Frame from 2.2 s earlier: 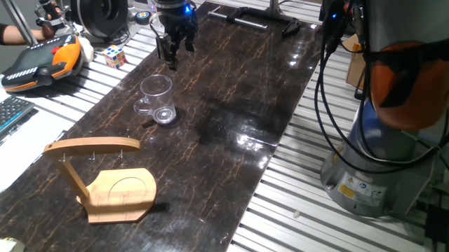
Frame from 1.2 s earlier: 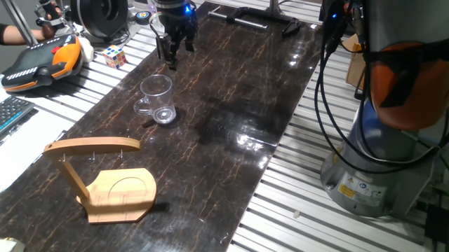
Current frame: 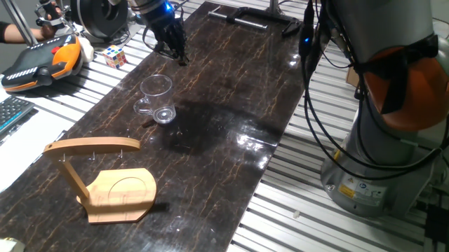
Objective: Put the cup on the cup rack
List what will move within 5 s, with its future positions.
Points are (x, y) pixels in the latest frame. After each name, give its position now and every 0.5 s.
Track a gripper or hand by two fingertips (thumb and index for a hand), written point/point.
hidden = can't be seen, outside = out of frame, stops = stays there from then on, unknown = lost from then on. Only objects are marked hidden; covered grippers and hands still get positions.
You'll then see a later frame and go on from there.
human hand: (54, 27)/(58, 11) (54, 26)/(58, 10) (52, 23)/(57, 9) (47, 16)/(48, 6) (39, 5)/(42, 1) outside outside outside outside (27, 10)/(23, 4) (27, 9)/(23, 3)
gripper: (184, 62)/(184, 62) (184, 62)/(184, 62) (184, 62)/(184, 62) (184, 63)/(184, 63) (184, 63)/(184, 63) (183, 63)/(184, 63) (163, 73)/(169, 67) (149, 84)/(155, 77) (147, 97)/(154, 90) (150, 99)/(154, 93) (152, 96)/(153, 95)

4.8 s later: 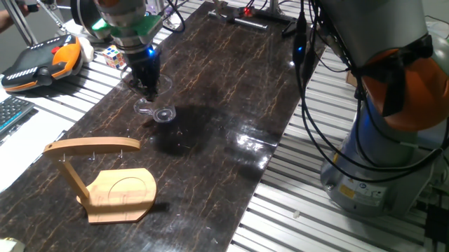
clear plastic cup with handle: (159, 99) (159, 101) (162, 105) (165, 108) (168, 110) (167, 107) (168, 111) (166, 126) (160, 136) (159, 138) (159, 140)
gripper: (150, 99)/(154, 93) (152, 96)/(153, 95) (154, 93)/(155, 92) (154, 98)/(155, 97) (157, 98)/(158, 97) (157, 97)/(158, 96) (157, 99)/(158, 98) (157, 113)/(158, 112) (146, 126)/(147, 126) stops

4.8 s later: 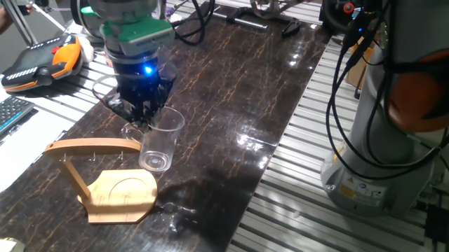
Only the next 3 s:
clear plastic cup with handle: (159, 139) (159, 143) (159, 143) (160, 145) (152, 150) (140, 156) (142, 157)
gripper: (146, 126)/(147, 125) (148, 131)/(150, 131) (149, 133)/(151, 132) (150, 135)/(151, 135) (151, 140)/(152, 139) (143, 143)/(157, 134) (140, 129)/(150, 122)

